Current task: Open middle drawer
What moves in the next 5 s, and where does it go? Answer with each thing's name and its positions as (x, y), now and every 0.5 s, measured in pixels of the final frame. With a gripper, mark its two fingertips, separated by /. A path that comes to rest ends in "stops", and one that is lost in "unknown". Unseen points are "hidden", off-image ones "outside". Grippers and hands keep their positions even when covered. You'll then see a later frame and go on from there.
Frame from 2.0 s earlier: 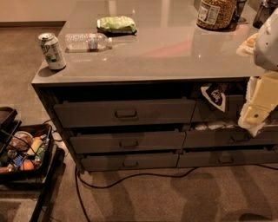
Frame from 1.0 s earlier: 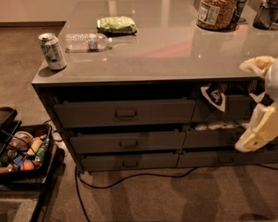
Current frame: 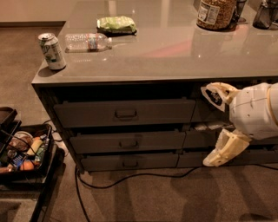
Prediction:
robot gripper: (207, 87)/(204, 163) (190, 99)/(192, 169) (176, 110)/(183, 172) (175, 111)/(180, 171) (171, 115)/(176, 171) (169, 119)/(171, 171) (168, 118)/(165, 165) (168, 118)/(163, 162) (167, 118)/(161, 161) (165, 124)/(160, 167) (162, 137)/(159, 180)

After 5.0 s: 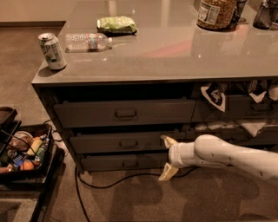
robot gripper: (162, 137)/(159, 180) (157, 143)/(157, 186) (153, 144)/(155, 187) (153, 139)/(155, 181) (152, 134)/(155, 175) (150, 132)/(153, 171) (149, 131)/(150, 169) (149, 130)/(149, 168) (151, 129)/(151, 167) (152, 129)/(150, 166) (150, 129)/(147, 165)

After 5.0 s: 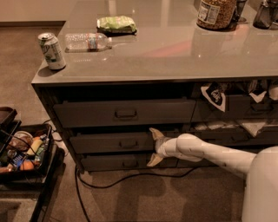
dark gray drawer with metal handle: (128, 141) (128, 141) (128, 141) (128, 141) (128, 141) (128, 142) (128, 142) (128, 143) (128, 145) (128, 147) (128, 148)
robot gripper: (150, 129)/(147, 165) (150, 128)/(148, 164) (150, 127)/(148, 162) (150, 127)/(148, 160) (149, 129)/(147, 158) (147, 130)/(146, 154) (147, 131)/(146, 154) (147, 132)/(146, 156) (147, 134)/(146, 159) (147, 138)/(147, 165) (148, 141)/(149, 170)

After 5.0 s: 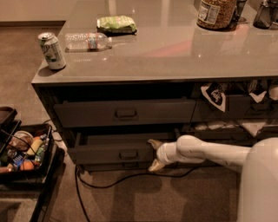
dark gray drawer with metal handle: (128, 148) (128, 151) (128, 153) (128, 154) (128, 156) (128, 162) (128, 166) stops
robot gripper: (148, 141)/(149, 170) (148, 148)/(151, 175) (149, 151)/(151, 176) (150, 154)/(153, 179) (151, 159)/(154, 184) (152, 167)/(155, 187) (152, 163)/(158, 196) (151, 154)/(160, 199) (149, 151)/(159, 196) (151, 143)/(162, 190) (150, 146)/(158, 180)

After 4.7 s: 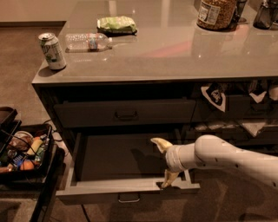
robot gripper: (151, 140)/(162, 187) (150, 149)/(156, 177) (150, 156)/(153, 168) (150, 158)/(151, 161) (149, 155)/(149, 158) (152, 154)/(153, 157) (153, 160)/(155, 163) (154, 167)/(156, 170) (155, 172)/(157, 175) (157, 175)/(159, 178) (159, 177)/(161, 180)

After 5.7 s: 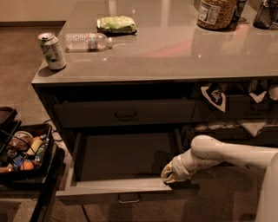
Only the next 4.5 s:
robot gripper: (162, 179)/(164, 182) (157, 181)/(159, 183) (153, 181)/(156, 184) (155, 182)/(157, 184) (157, 183)/(159, 186) (159, 185)/(162, 187) (158, 186)/(161, 188) (156, 186)/(159, 188) (152, 183)/(155, 186) (151, 180)/(154, 183)

